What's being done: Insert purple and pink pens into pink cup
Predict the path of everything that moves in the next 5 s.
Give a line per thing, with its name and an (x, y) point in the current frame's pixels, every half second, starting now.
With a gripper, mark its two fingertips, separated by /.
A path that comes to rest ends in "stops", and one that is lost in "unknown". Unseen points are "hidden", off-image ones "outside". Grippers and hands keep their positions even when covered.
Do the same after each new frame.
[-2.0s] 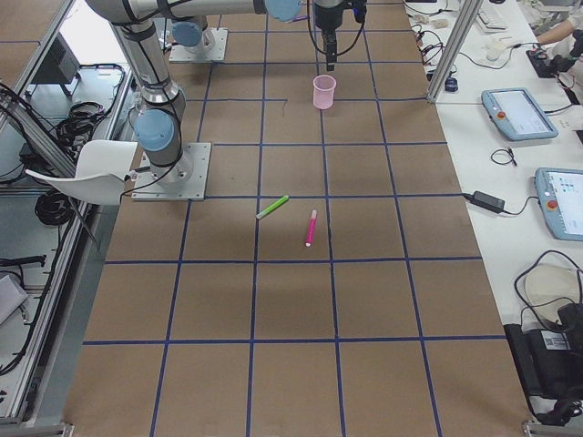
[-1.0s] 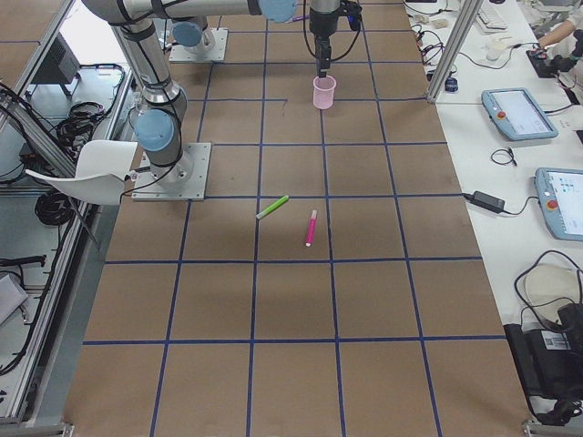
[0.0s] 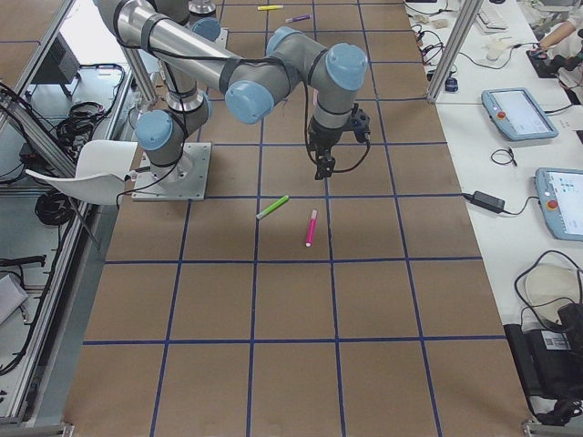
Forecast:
purple pen: (298, 18) (298, 18) (298, 18) (298, 18) (298, 18) (298, 18) (298, 18) (299, 16) (303, 6) hidden hidden
robot's left gripper: outside outside outside/(310, 5) (305, 7)/(310, 14) (305, 11)/(310, 18) (305, 14)/(309, 20) (305, 16)/(308, 20) (306, 17)/(308, 18) (313, 4)/(314, 5) outside outside
robot's right gripper: (312, 151)/(319, 177) (311, 160)/(326, 185) (309, 191)/(334, 206) (305, 219)/(332, 226) (298, 224)/(324, 230) (298, 226)/(323, 230) (300, 230)/(324, 234) (304, 232)/(320, 234) (308, 232)/(315, 232) (311, 227)/(318, 228) (325, 190)/(333, 190)

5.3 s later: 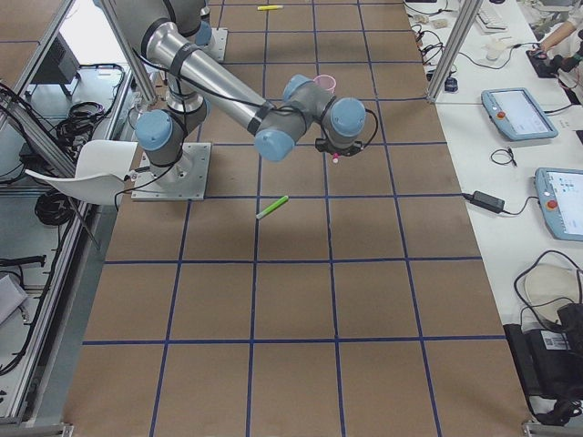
pink pen: (336, 150) (331, 113) (326, 80) (325, 85) (323, 89) stops
robot's left gripper: outside outside outside outside outside outside outside/(337, 1) (343, 17)/(344, 18) (340, 37)/(342, 38) (341, 51)/(342, 53) (343, 59)/(345, 61)
robot's right gripper: (332, 151)/(339, 151) (330, 100)/(337, 101) (325, 79)/(332, 79) (323, 79)/(330, 78) (323, 81)/(330, 80) (318, 80)/(335, 78) (321, 66)/(345, 62) (314, 59)/(340, 59) (301, 50)/(324, 58) (302, 42)/(316, 56) (310, 41)/(314, 57)

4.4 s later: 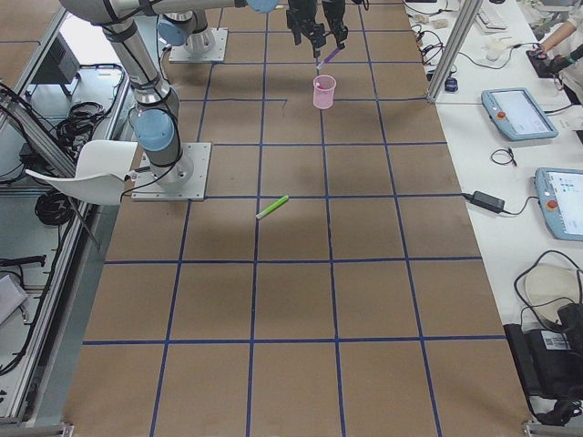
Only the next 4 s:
purple pen: (329, 57) (331, 68) (329, 74) (327, 79) (325, 89) stops
robot's left gripper: (340, 48)/(342, 49) (343, 57)/(345, 59) (338, 65)/(340, 67) (335, 68)/(336, 70) (334, 63)/(340, 71) (335, 49)/(344, 59) (336, 19)/(341, 30) outside/(324, 4) outside
robot's right gripper: (300, 45)/(316, 57) (309, 39)/(315, 55) (314, 48)/(315, 66) (316, 55)/(317, 73) stops

